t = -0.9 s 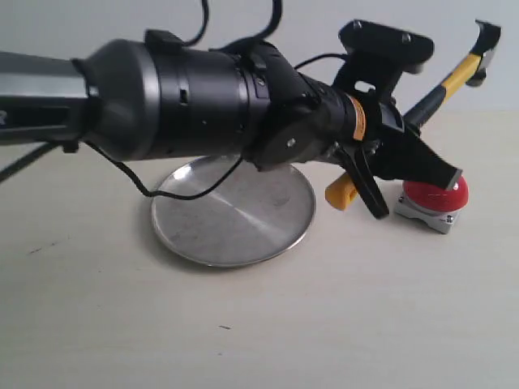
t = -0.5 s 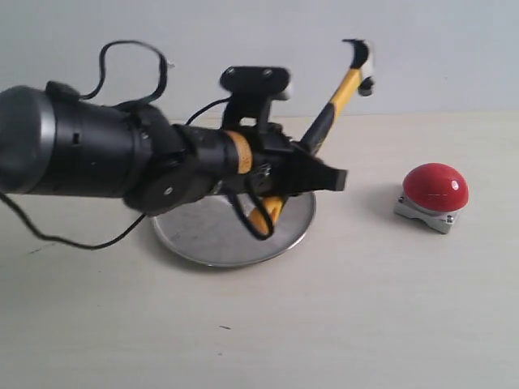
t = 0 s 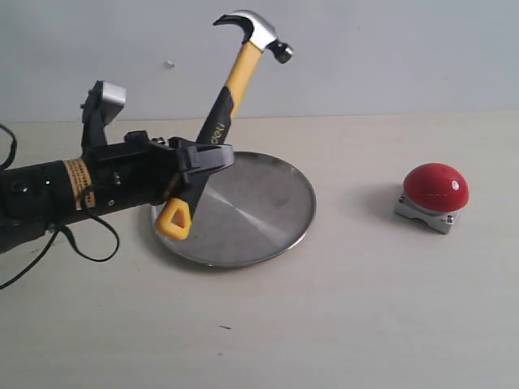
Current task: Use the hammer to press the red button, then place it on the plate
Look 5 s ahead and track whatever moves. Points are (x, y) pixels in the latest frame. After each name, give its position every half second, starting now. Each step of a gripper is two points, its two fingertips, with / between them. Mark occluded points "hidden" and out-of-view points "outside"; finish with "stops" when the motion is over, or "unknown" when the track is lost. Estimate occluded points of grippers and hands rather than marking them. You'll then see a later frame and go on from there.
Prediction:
yellow and black claw hammer: (219, 122) (196, 141) (208, 156) (213, 163) (216, 171) (216, 179) (215, 182) (218, 184) (225, 189) (231, 194) (231, 194)
robot's left gripper: (221, 157)/(232, 153) (207, 170)/(216, 160) (227, 175)/(236, 164) (219, 189)/(230, 179) (227, 199)/(239, 190) (221, 202)/(234, 194) (221, 203)/(234, 195) (222, 202)/(237, 191) (226, 205)/(247, 191) (239, 198)/(258, 187) (286, 166)/(286, 166)

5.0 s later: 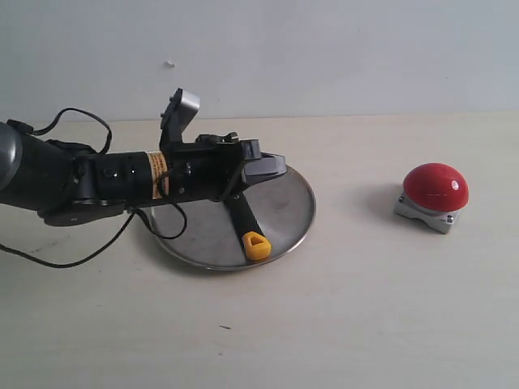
robot's left gripper: (286, 166)/(286, 166) (243, 130)/(244, 130) (144, 177)/(145, 177) (44, 172)/(45, 172) outside outside outside outside outside outside outside

